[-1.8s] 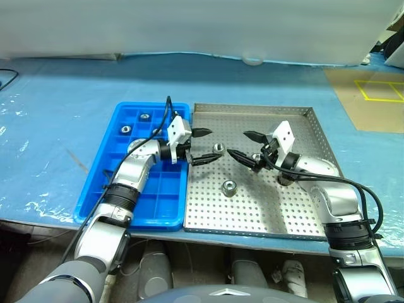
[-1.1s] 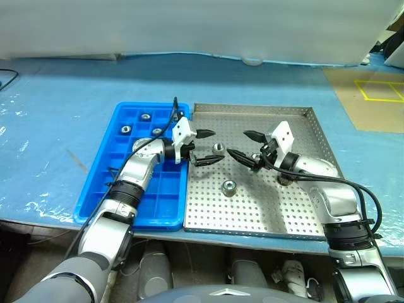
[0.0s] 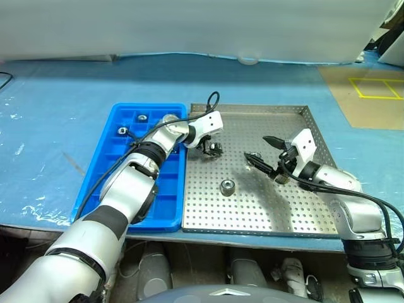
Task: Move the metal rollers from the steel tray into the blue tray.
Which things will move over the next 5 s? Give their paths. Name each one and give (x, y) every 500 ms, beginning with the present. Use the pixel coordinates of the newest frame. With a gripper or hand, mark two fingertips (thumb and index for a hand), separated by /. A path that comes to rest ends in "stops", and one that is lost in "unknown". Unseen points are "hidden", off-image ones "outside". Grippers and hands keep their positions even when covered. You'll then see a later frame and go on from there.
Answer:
metal roller: (215, 149) (218, 137) (189, 124) (167, 128) (150, 135) (133, 143) hidden (121, 158) (110, 165) (110, 165) (113, 163)
metal roller: (227, 187) (227, 187) (232, 189) (239, 191) (246, 193) (252, 195) (248, 193) (234, 188) (225, 186) (226, 187) (213, 148)
metal roller: (254, 159) (254, 159) (259, 162) hidden hidden hidden (278, 167) (261, 162) (252, 158) (252, 158) hidden
metal roller: (282, 177) (282, 177) (288, 180) (297, 185) (307, 190) (316, 196) hidden (292, 180) (280, 174) (280, 174) (286, 177)
metal roller: hidden hidden hidden hidden hidden (329, 180) hidden (302, 160) (290, 157) (290, 157) hidden
metal roller: hidden hidden hidden hidden hidden (342, 206) hidden (317, 187) (305, 179) hidden (311, 185)
left gripper: (218, 143)/(223, 152) (224, 131)/(229, 140) (189, 114)/(199, 121) (165, 117)/(177, 123) (146, 125)/(159, 130) (127, 133)/(141, 138) (162, 121)/(180, 129) (225, 122)/(237, 141) (237, 175)/(233, 199) (240, 187)/(236, 202) (221, 140)/(227, 150)
right gripper: (263, 137)/(244, 153) (259, 134)/(240, 150) (225, 127)/(212, 146) (209, 128)/(198, 148) (198, 131)/(190, 153) (187, 134)/(182, 157) (210, 127)/(201, 149) (271, 131)/(252, 148) (288, 140)/(267, 155) (266, 161)/(251, 180) (233, 147)/(224, 169)

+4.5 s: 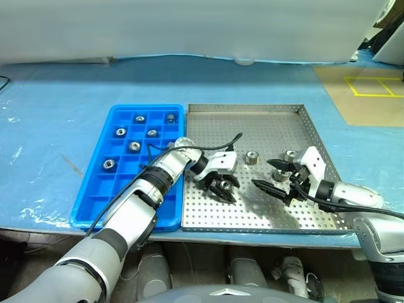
metal roller: (110, 165) (113, 163) hidden hidden hidden (167, 142) (152, 148) (127, 159) (106, 167) (99, 171) (98, 172)
metal roller: (226, 187) (213, 148) (176, 138) (148, 150) (143, 159) (139, 167) hidden hidden (98, 210) (93, 215) (92, 217)
metal roller: (252, 158) hidden (273, 169) hidden hidden hidden hidden hidden (249, 158) (243, 156) (238, 142)
metal roller: (280, 174) (286, 177) hidden hidden hidden (340, 217) (325, 206) (299, 188) (278, 174) (273, 170) (272, 170)
metal roller: (290, 157) hidden hidden (330, 179) (342, 189) (355, 200) (340, 191) (311, 171) (287, 156) (281, 152) (281, 152)
metal roller: hidden (311, 185) hidden (342, 206) (354, 218) (365, 230) (352, 219) (324, 196) (302, 178) (297, 173) (297, 173)
left gripper: (240, 187)/(236, 202) (221, 140)/(227, 150) (179, 126)/(190, 132) (150, 134)/(162, 139) (144, 143)/(158, 148) (138, 152)/(154, 156) (160, 143)/(181, 152) (204, 131)/(222, 145) (242, 125)/(256, 143) (245, 136)/(259, 153) (245, 131)/(254, 141)
right gripper: (266, 161)/(251, 180) (233, 147)/(224, 169) (201, 141)/(200, 165) (185, 144)/(187, 169) (184, 149)/(185, 173) (183, 154)/(184, 178) (211, 145)/(205, 165) (259, 130)/(241, 145) (302, 124)/(275, 134) (317, 126)/(287, 135) (300, 124)/(273, 134)

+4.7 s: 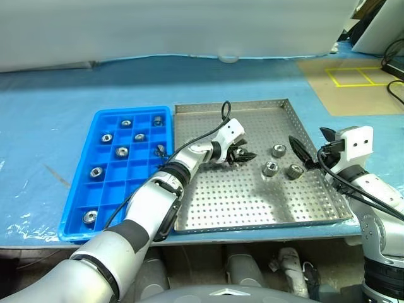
metal roller: (97, 173) (100, 172) (107, 168) (128, 156) hidden (137, 151) (134, 151) (121, 159) (107, 166) (106, 167) hidden
metal roller: (90, 217) (93, 216) (95, 215) hidden hidden hidden hidden hidden (99, 208) (98, 209) hidden
metal roller: (241, 155) (236, 134) (222, 119) (178, 134) (150, 157) (151, 172) hidden hidden (125, 184) (124, 184) hidden
metal roller: (270, 169) (274, 171) (282, 176) (299, 187) hidden hidden hidden (291, 180) (279, 172) (264, 158) (228, 146)
metal roller: (278, 151) (283, 153) (286, 155) hidden (321, 174) (321, 173) hidden hidden (288, 155) hidden hidden
metal roller: (294, 172) (298, 175) (302, 177) hidden (337, 201) (336, 200) hidden hidden hidden hidden hidden
left gripper: (247, 142)/(257, 155) (243, 123)/(251, 132) (230, 111)/(236, 116) (182, 125)/(190, 130) (152, 145)/(163, 148) (149, 155)/(164, 160) (172, 133)/(194, 143) (208, 131)/(222, 148) (238, 133)/(248, 154) (230, 141)/(239, 163) (202, 144)/(215, 164)
right gripper: (319, 128)/(289, 136) (287, 121)/(262, 133) (250, 118)/(233, 133) (205, 128)/(200, 148) (196, 133)/(191, 155) (196, 138)/(192, 159) (211, 130)/(203, 150) (246, 142)/(233, 157) (276, 158)/(260, 166) (261, 151)/(249, 159) (221, 140)/(215, 148)

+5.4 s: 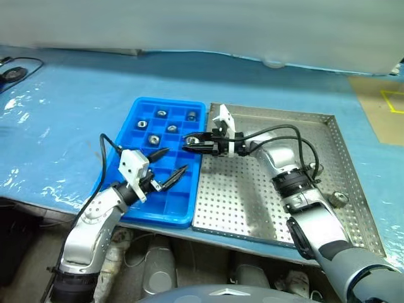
metal roller: hidden (145, 149) (143, 149) (131, 154) (117, 161) (105, 167) stops
metal roller: hidden (155, 170) (153, 170) (143, 175) (130, 181) (119, 186) (119, 186) (119, 186) (119, 186) (119, 186) hidden
metal roller: (193, 142) (182, 155) (182, 147) hidden hidden hidden hidden hidden hidden hidden hidden
metal roller: (315, 169) (333, 182) (331, 181) (318, 173) (300, 163) (287, 155) (264, 156) (242, 158) (229, 172) (232, 170) (229, 158)
metal roller: (338, 199) (359, 218) (356, 215) (341, 205) (324, 192) (310, 182) (310, 182) (309, 182) (309, 182) hidden hidden
left gripper: (169, 148)/(188, 165) (153, 156)/(174, 170) (157, 155)/(177, 170) (180, 152)/(196, 169) (207, 149)/(219, 168) (230, 146)/(238, 168) (230, 147)/(238, 169) (230, 147)/(238, 169) (227, 149)/(235, 170) (222, 148)/(230, 170) (203, 145)/(214, 166)
right gripper: (182, 137)/(181, 148) (172, 150)/(171, 161) (174, 141)/(172, 153) (208, 139)/(200, 150) (251, 137)/(237, 144) (286, 136)/(267, 139) (285, 136)/(266, 140) (284, 136)/(266, 141) (279, 136)/(262, 145) (245, 136)/(229, 150) (229, 139)/(217, 151)
human hand: outside outside outside outside outside (302, 156)/(295, 145) (273, 160)/(266, 148) (244, 163)/(236, 151) (249, 169)/(235, 150) outside outside

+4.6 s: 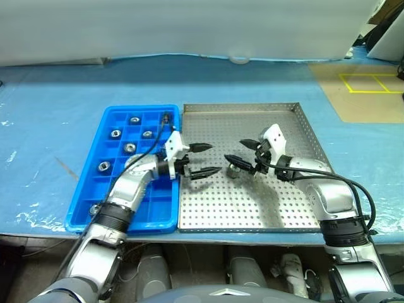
metal roller: (104, 167) (107, 165) (113, 162) (131, 153) (130, 150) (134, 148) (136, 147) (130, 149) (120, 153) (96, 166) (95, 168)
metal roller: (96, 210) hidden hidden hidden hidden (119, 184) (121, 182) hidden hidden (86, 208) (85, 210)
metal roller: hidden hidden hidden (142, 174) (141, 170) (143, 168) (145, 168) hidden hidden (111, 185) (110, 187)
metal roller: hidden hidden hidden (170, 159) (165, 157) (169, 155) hidden hidden (157, 158) (136, 165) (136, 167)
metal roller: (234, 170) (228, 155) (217, 146) (191, 165) (177, 167) (167, 170) (164, 184) (155, 190) (148, 194) hidden hidden
metal roller: hidden hidden hidden (341, 203) (340, 202) (347, 208) (350, 210) (341, 202) (328, 193) (303, 177) (301, 177)
left gripper: (213, 146)/(222, 168) (201, 145)/(212, 165) (184, 145)/(196, 165) (145, 156)/(162, 173) (137, 160)/(156, 177) (134, 163)/(153, 179) (125, 167)/(145, 181) (158, 156)/(172, 173) (192, 149)/(202, 168) (230, 152)/(236, 173) (241, 154)/(246, 176)
right gripper: (239, 141)/(224, 156) (226, 138)/(216, 150) (210, 139)/(204, 150) (179, 160)/(179, 174) (165, 161)/(165, 174) (154, 164)/(153, 180) (151, 181)/(152, 197) (174, 151)/(170, 170) (210, 128)/(198, 147) (284, 139)/(262, 148) (299, 167)/(282, 171)

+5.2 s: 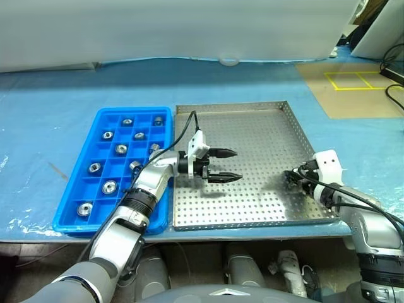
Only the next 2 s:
metal roller: (95, 168) (96, 167) (126, 151) (145, 145) (141, 147)
metal roller: (85, 210) (85, 210) hidden (129, 178) hidden
metal roller: (110, 187) hidden (137, 172) (153, 165) (150, 167)
metal roller: (136, 167) hidden (163, 158) (181, 154) (176, 155)
metal roller: hidden hidden (148, 198) (162, 191) (158, 193)
metal roller: (299, 175) (237, 124) (189, 155) (191, 167) (187, 177)
left gripper: (237, 154)/(243, 176) (199, 139)/(210, 157) (151, 158)/(168, 174) (144, 157)/(162, 174) (170, 157)/(184, 175)
right gripper: (295, 169)/(284, 172) (230, 118)/(222, 126) (177, 151)/(179, 164) (181, 163)/(182, 175) (188, 155)/(185, 175)

